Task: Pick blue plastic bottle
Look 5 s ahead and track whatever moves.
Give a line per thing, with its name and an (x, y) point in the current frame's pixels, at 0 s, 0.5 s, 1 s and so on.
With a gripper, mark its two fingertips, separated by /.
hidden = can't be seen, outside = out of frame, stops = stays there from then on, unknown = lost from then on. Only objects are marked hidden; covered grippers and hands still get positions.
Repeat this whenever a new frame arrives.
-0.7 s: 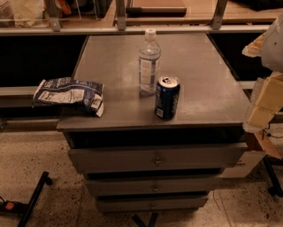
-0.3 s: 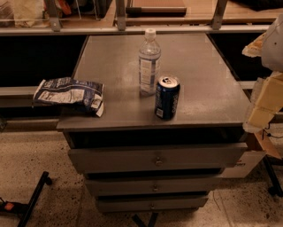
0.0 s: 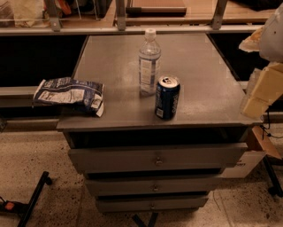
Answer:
robot gripper with yellow fingers: (247, 117)/(241, 47) (221, 96)/(230, 27) (198, 84)/(219, 19) (181, 76)/(208, 18) (171, 69)/(199, 18) (158, 65)/(184, 21) (145, 60)/(169, 24) (135, 61)/(157, 29) (129, 64)/(151, 33) (127, 68)/(148, 36) (130, 67)/(146, 41)

